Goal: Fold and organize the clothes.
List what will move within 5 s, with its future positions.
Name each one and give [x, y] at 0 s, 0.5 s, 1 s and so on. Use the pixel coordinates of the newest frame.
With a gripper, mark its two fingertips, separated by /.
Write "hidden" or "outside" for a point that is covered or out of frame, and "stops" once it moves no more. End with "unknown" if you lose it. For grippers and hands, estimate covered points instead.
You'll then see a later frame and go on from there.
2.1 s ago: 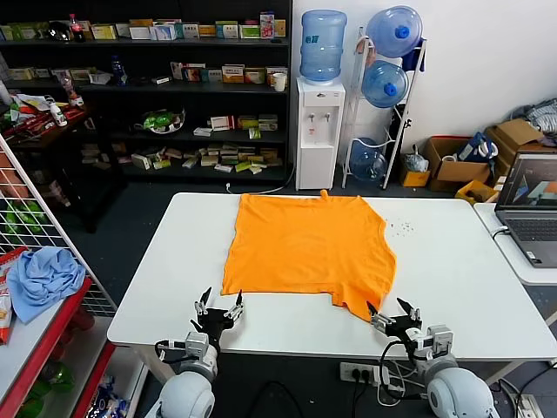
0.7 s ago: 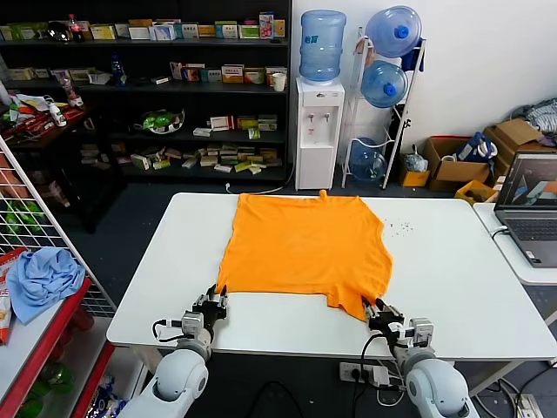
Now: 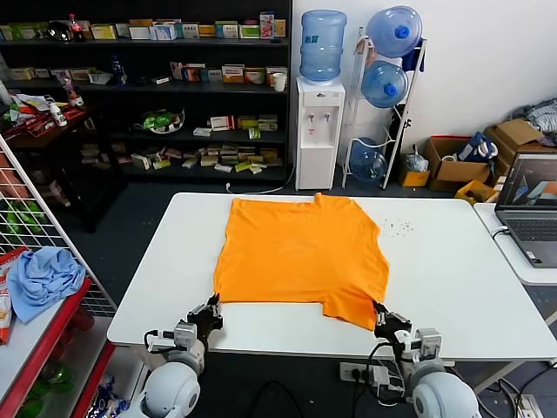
orange T-shirt: [303, 255] [305, 253] [307, 252] [308, 250] [309, 249] [309, 249] [309, 249] [309, 250] [310, 258] [310, 271] [311, 284]
robot's left gripper: [217, 294]/[219, 294] [216, 297]/[218, 298] [221, 282]/[223, 282] [223, 263]/[225, 263] [225, 258]/[232, 260] [215, 272]/[240, 277] [213, 273]/[243, 277] [219, 276]/[234, 277] [224, 287]/[226, 287] [220, 310]/[222, 310] [210, 312]/[225, 315]
robot's right gripper: [379, 304]/[376, 305] [387, 321]/[384, 322] [392, 288]/[389, 288] [388, 262]/[385, 262] [378, 253]/[371, 255] [397, 271]/[372, 277] [407, 283]/[378, 290] [399, 292]/[387, 294] [400, 298]/[398, 298] [407, 319]/[404, 320] [420, 315]/[405, 318]

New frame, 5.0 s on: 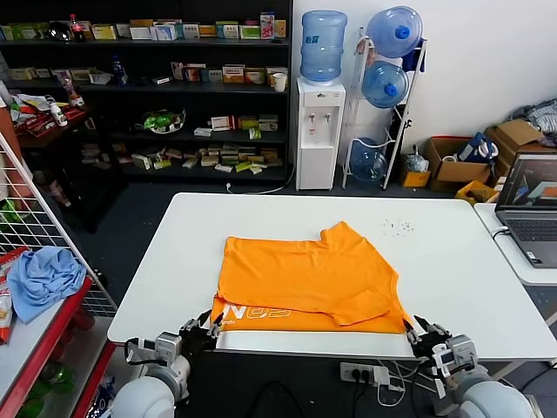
orange T-shirt: [311, 284] [311, 284] [311, 284] [309, 283] [306, 281] [304, 284] [303, 289] [301, 294] stops
robot's left gripper: [210, 312]/[225, 315] [208, 279]/[239, 284] [219, 248]/[247, 251] [220, 236]/[246, 238] [223, 240]/[236, 241] [225, 242]/[227, 243] [221, 243]/[223, 244] [217, 267]/[219, 267] [210, 283]/[224, 286] [200, 290]/[225, 292] [214, 298]/[221, 299]
robot's right gripper: [420, 315]/[405, 318] [427, 272]/[395, 277] [406, 240]/[379, 242] [382, 236]/[357, 237] [366, 240]/[355, 241] [360, 235]/[358, 235] [373, 238]/[371, 238] [385, 273]/[383, 273] [392, 284]/[379, 288] [400, 282]/[370, 290] [402, 281]/[371, 289]

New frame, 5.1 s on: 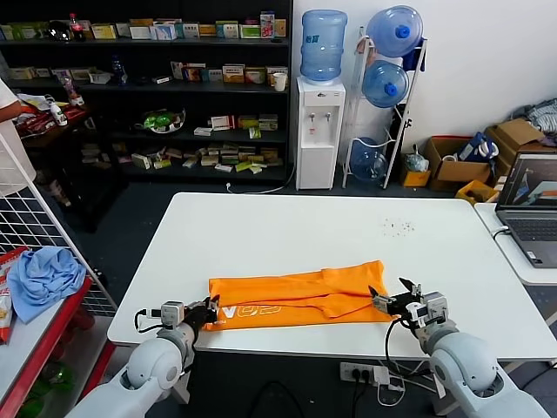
orange T-shirt: [299, 298] [253, 293] [233, 288] [253, 287] [260, 289] [262, 290] [262, 290] [262, 290] [262, 290] [258, 290] [229, 287]
robot's left gripper: [215, 297]/[220, 297] [174, 281]/[177, 281] [150, 263]/[153, 264] [228, 267]/[231, 267] [286, 273]/[292, 273] [273, 263]/[297, 261] [215, 275]/[243, 276] [208, 283]/[234, 286] [220, 284]/[240, 286] [229, 278]/[233, 278] [208, 282]/[210, 282]
robot's right gripper: [402, 280]/[371, 288] [408, 263]/[375, 269] [406, 260]/[373, 265] [413, 265]/[379, 269] [412, 265]/[378, 269] [407, 263]/[374, 268] [403, 266]/[370, 271] [408, 269]/[375, 273] [409, 269]/[376, 274] [406, 268]/[373, 273] [398, 266]/[366, 271]

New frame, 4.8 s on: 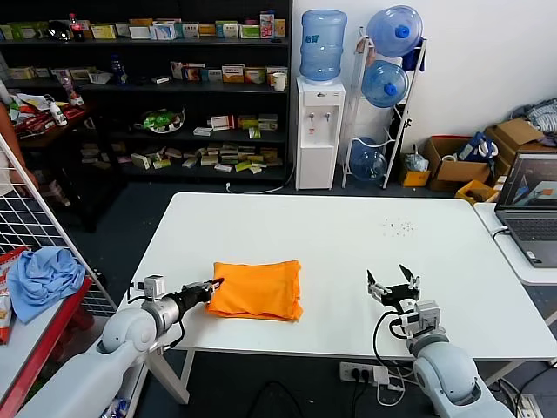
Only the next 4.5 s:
orange T-shirt: [255, 290] [191, 283] [120, 269] [94, 261] [137, 259] [175, 267] [241, 270] [273, 272] stops
robot's left gripper: [224, 279]/[226, 279] [168, 274]/[170, 275] [89, 247]/[92, 248] [81, 235]/[84, 236] [139, 242]/[142, 243] [199, 256]/[201, 257] [277, 262]/[279, 262] [313, 251]/[327, 249] [264, 249]/[294, 253] [200, 259]/[231, 266]
robot's right gripper: [403, 267]/[370, 272] [390, 263]/[358, 269] [381, 260]/[349, 267] [381, 262]/[349, 269] [386, 266]/[354, 272] [397, 270]/[365, 276] [411, 276]/[377, 281] [419, 276]/[385, 280] [427, 267]/[392, 270] [424, 263]/[389, 267]

